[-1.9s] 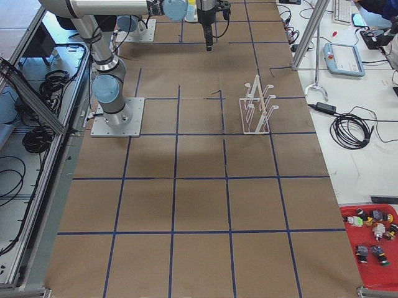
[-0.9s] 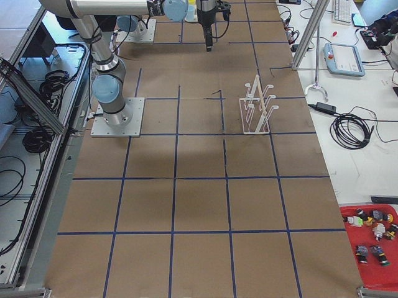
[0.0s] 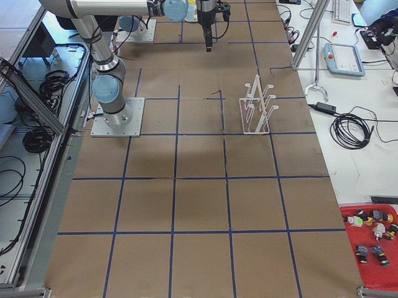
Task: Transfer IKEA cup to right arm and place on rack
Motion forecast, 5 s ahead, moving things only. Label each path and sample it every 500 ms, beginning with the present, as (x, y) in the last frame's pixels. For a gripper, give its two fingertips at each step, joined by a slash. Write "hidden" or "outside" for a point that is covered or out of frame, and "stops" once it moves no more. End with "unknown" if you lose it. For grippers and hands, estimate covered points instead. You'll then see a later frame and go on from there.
robot's left gripper: outside outside outside outside (211, 5)/(211, 12) (210, 9)/(210, 16) (210, 10)/(210, 16) (211, 11)/(211, 11) outside outside outside
robot's right gripper: (207, 39)/(209, 51) (207, 38)/(209, 51) (208, 38)/(210, 50) (207, 38)/(209, 50) (207, 38)/(209, 51) (207, 38)/(209, 51) (207, 38)/(209, 51) (207, 39)/(209, 51) (206, 39)/(208, 52) (207, 39)/(208, 52) (216, 36)/(218, 49)

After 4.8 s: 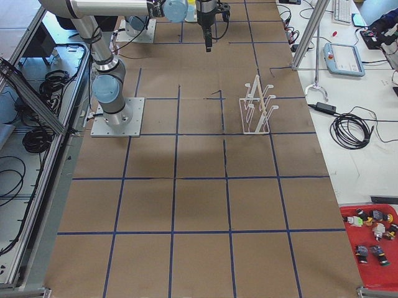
white cup: hidden hidden hidden (241, 2) (238, 7) (235, 11) (232, 15) (230, 17) stops
robot's left gripper: outside outside outside outside (229, 2)/(229, 2) (227, 11)/(227, 11) (223, 15)/(223, 15) (221, 17)/(221, 17) stops
robot's right gripper: (210, 38)/(212, 51) (224, 32)/(223, 47) (231, 15)/(226, 34) (234, 6)/(226, 25) (234, 9)/(225, 26) (237, 15)/(229, 31) (237, 19)/(227, 33) (234, 20)/(224, 33) (233, 20)/(223, 33) (234, 18)/(224, 31) (236, 16)/(226, 29)

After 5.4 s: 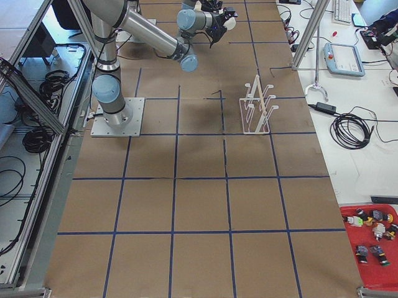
white cup: (229, 20) (229, 20) (229, 20) (229, 20) (229, 20) (233, 22) (238, 24) (243, 27) (258, 44) (273, 62) (276, 69)
robot's left gripper: (221, 17)/(220, 17) (221, 17)/(220, 17) (221, 17)/(220, 17) (223, 16)/(219, 17) (226, 14)/(215, 16) (229, 10)/(215, 12) (234, 2)/(223, 5) outside/(238, 1) outside/(249, 1) outside outside
robot's right gripper: (237, 17)/(227, 30) (236, 16)/(226, 29) (236, 17)/(228, 27) (235, 17)/(228, 26) (235, 17)/(228, 26) (236, 17)/(228, 26) (243, 18)/(236, 29) (255, 24)/(251, 37) (264, 40)/(264, 53) (278, 56)/(280, 68) (283, 67)/(285, 78)

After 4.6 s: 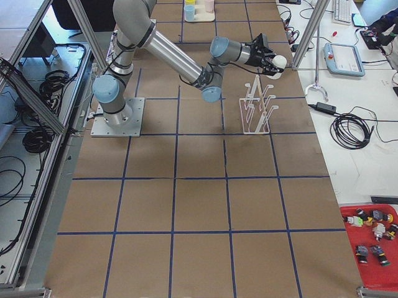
white cup: (277, 66) (276, 70) (276, 75) (274, 79) (272, 85) (269, 91) stops
robot's left gripper: outside outside outside outside outside outside (190, 1)/(188, 8) (191, 6)/(189, 13) (191, 8)/(190, 15) (191, 9)/(190, 15) (191, 13)/(190, 14)
robot's right gripper: (281, 60)/(283, 70) (282, 68)/(284, 79) (280, 70)/(282, 81) (277, 74)/(279, 85) (275, 72)/(278, 86) (277, 67)/(280, 81) (275, 42)/(280, 56) (266, 22)/(270, 38) (257, 11)/(258, 30) (251, 8)/(249, 28) (247, 11)/(242, 30)

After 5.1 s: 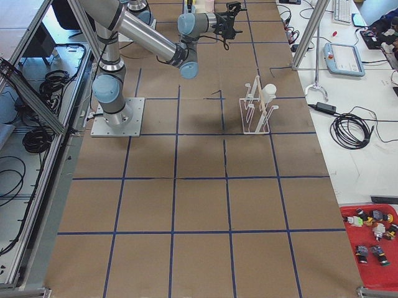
light blue cup: (190, 13) hidden hidden hidden hidden hidden (254, 1) (245, 9) (237, 17) (235, 20) (235, 21)
robot's left gripper: (191, 13)/(191, 13) (194, 5)/(194, 5) outside outside outside outside outside (238, 5)/(238, 5) (229, 16)/(229, 16) (228, 19)/(228, 19) (227, 20)/(227, 20)
robot's right gripper: (246, 11)/(242, 31) (246, 11)/(241, 30) (246, 11)/(241, 30) (246, 12)/(240, 30) (246, 13)/(240, 31) (246, 13)/(240, 31) (245, 15)/(239, 32) (244, 17)/(237, 33) (241, 17)/(232, 33) (238, 19)/(229, 34) (234, 20)/(225, 34)

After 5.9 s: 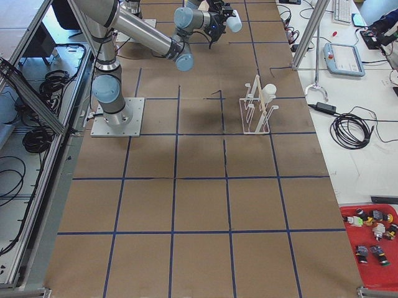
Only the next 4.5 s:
light blue cup: (234, 21) (234, 22) (234, 22) (234, 22) (234, 22) (234, 22) (235, 22) (237, 23) (239, 24) (254, 31)
robot's left gripper: (227, 20)/(227, 20) (227, 20)/(227, 20) (227, 20)/(227, 20) (227, 20)/(227, 20) (227, 20)/(227, 20) (227, 20)/(227, 20) (230, 19)/(227, 19) (233, 16)/(223, 18) (236, 10)/(223, 13) (241, 2)/(229, 6)
robot's right gripper: (236, 17)/(226, 31) (238, 18)/(229, 32) (241, 18)/(232, 32) (243, 19)/(233, 33) (243, 20)/(233, 33) (242, 21)/(235, 31) (242, 21)/(235, 31) (242, 20)/(235, 30) (249, 22)/(242, 32) (264, 26)/(258, 38)

